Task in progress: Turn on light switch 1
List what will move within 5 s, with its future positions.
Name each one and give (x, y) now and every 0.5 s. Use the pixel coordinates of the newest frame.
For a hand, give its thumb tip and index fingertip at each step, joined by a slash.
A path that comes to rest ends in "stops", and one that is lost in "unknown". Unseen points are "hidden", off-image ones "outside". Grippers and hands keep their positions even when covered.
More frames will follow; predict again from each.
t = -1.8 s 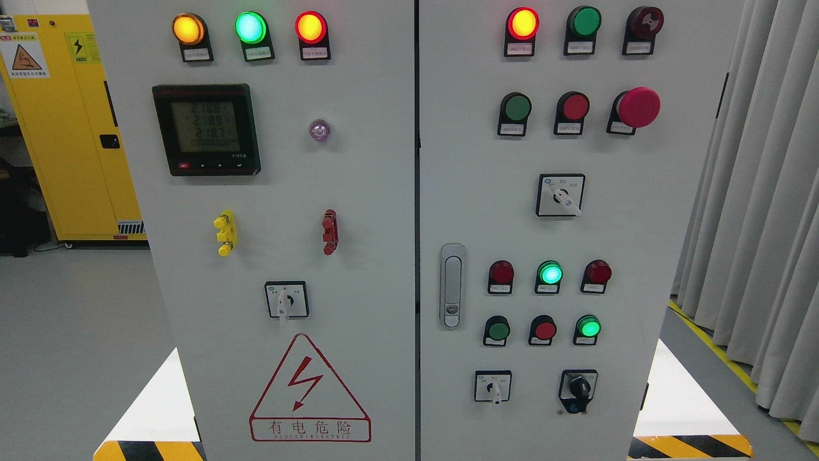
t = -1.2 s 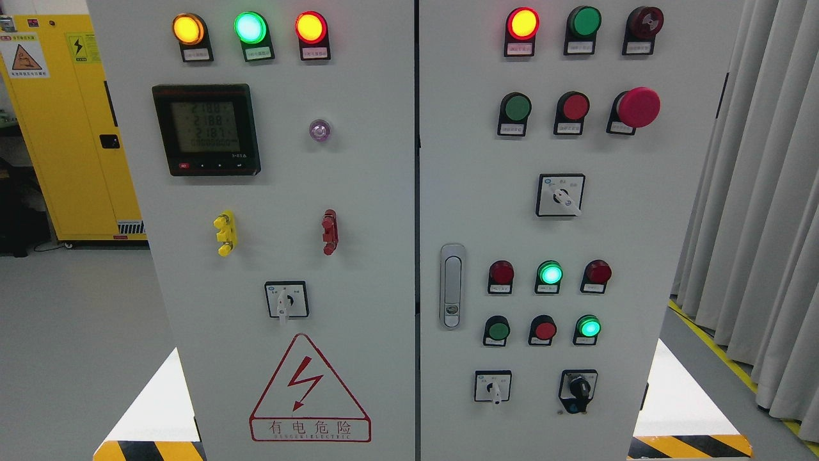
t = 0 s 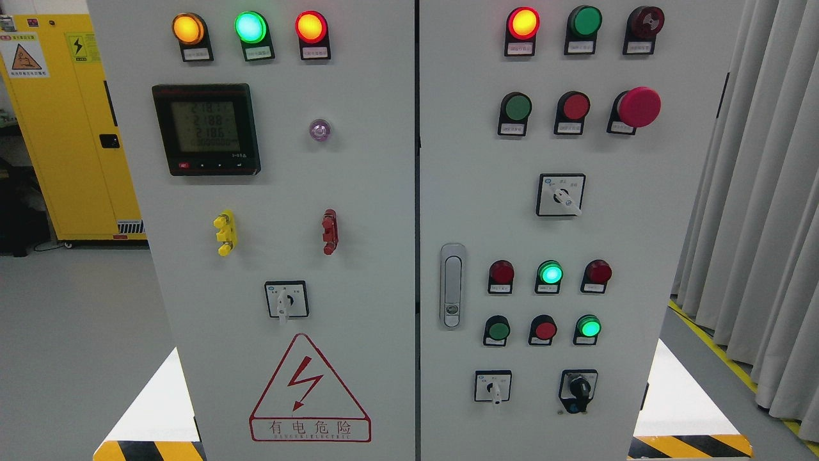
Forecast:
grey robot hand: outside outside outside outside (264, 411)/(250, 415) (281, 380)/(263, 386) (293, 357)/(271, 365) (294, 343)/(273, 351) (294, 329)/(274, 339) (294, 321)/(274, 332) (293, 314)/(274, 325)

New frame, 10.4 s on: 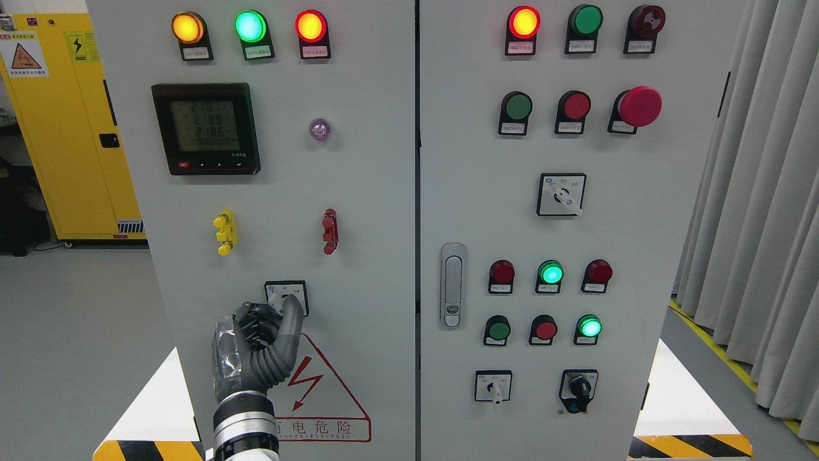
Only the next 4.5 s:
grey robot hand: (289, 297)/(278, 315) (287, 297)/(278, 315) (287, 295)/(277, 315) (292, 296)/(280, 317) (302, 298)/(285, 320) (298, 323)/(282, 343) outside outside outside outside

